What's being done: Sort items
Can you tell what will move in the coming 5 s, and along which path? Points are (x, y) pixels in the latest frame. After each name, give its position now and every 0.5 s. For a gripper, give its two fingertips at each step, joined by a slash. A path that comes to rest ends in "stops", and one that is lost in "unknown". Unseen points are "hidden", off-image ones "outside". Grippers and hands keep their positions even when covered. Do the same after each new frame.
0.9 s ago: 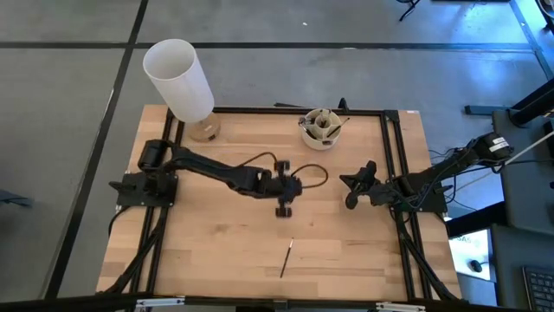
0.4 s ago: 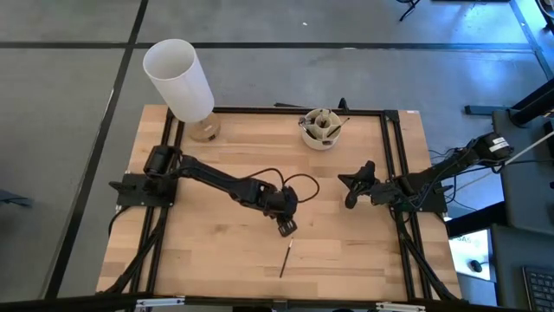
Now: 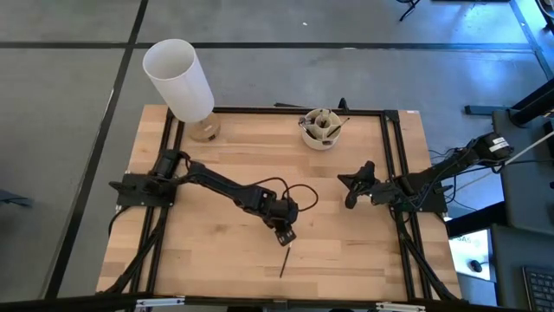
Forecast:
black pen with white tip: (287, 257) (287, 257) (287, 257) (287, 257) (287, 257) (283, 258) (292, 237) (308, 205) hidden hidden hidden
robot's left gripper: (285, 225)/(289, 232) (285, 222)/(289, 227) (282, 232)/(287, 237) (282, 233)/(287, 239) (289, 234)/(295, 240) (285, 240)/(285, 240) (291, 230)/(291, 230) (314, 139)/(314, 139) (315, 90)/(315, 90) (319, 100)/(319, 100) (312, 110)/(312, 110)

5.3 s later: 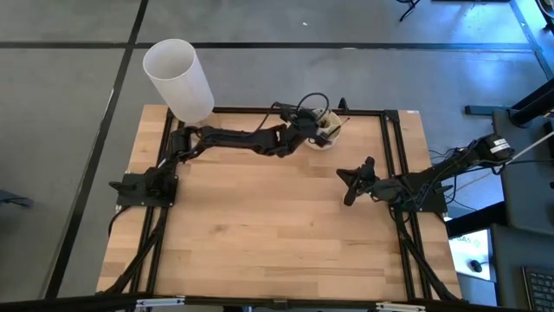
robot's left gripper: (314, 113)/(316, 115) (301, 110)/(307, 115) (261, 125)/(263, 128) (236, 144)/(236, 145) (227, 152)/(227, 152) (218, 161)/(218, 161) stops
robot's right gripper: (337, 172)/(338, 171) (334, 179)/(334, 175) (358, 168)/(358, 167) (363, 172)/(363, 172) (355, 179)/(355, 179) (349, 184)/(349, 184) stops

